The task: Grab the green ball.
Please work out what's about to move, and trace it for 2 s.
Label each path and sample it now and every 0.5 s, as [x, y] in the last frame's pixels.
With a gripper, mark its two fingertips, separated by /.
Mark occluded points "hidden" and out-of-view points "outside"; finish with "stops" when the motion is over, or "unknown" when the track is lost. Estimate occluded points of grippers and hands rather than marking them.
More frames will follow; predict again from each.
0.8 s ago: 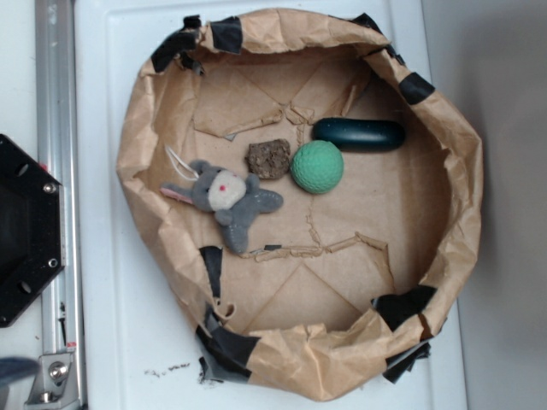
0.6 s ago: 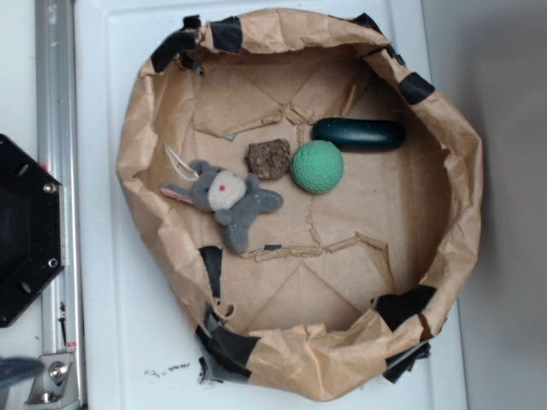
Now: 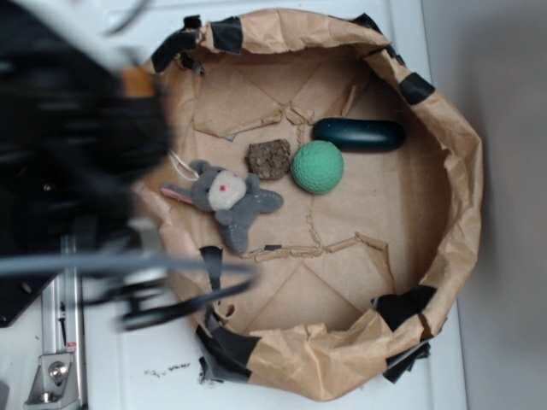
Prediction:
green textured ball: [317, 167] [317, 167] [317, 167] [311, 168] [302, 172]
dark green plastic cucumber: [359, 135] [359, 135] [359, 135] [368, 145] [382, 161]
black robot gripper: [128, 171]/[158, 154] [273, 165]/[332, 165] [293, 160]/[346, 160] [305, 154]/[356, 160] [311, 149]/[363, 162]

